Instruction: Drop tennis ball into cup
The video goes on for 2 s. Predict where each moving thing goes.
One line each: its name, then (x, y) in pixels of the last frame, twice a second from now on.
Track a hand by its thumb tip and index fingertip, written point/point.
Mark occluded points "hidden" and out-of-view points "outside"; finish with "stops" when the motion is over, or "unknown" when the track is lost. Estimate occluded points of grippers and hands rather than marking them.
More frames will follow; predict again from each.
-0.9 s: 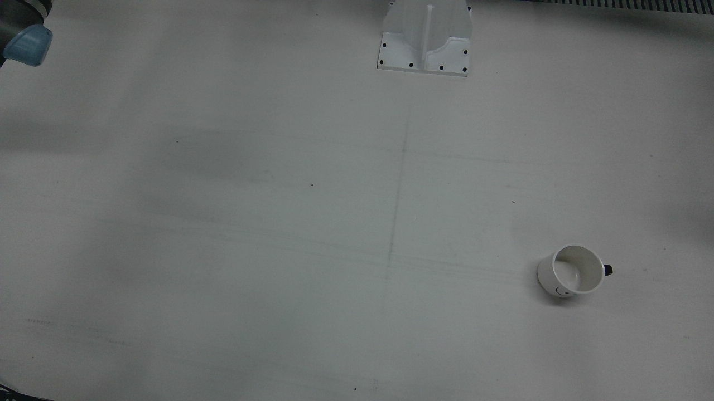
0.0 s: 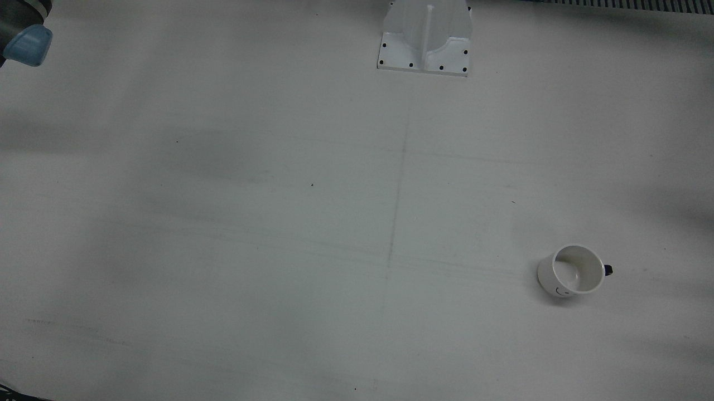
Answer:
yellow tennis ball: hidden hidden (643, 253) (619, 258) (584, 266)
white and black robot hand: outside outside (626, 229)/(605, 247) (629, 230)/(606, 263) (633, 230)/(609, 288)

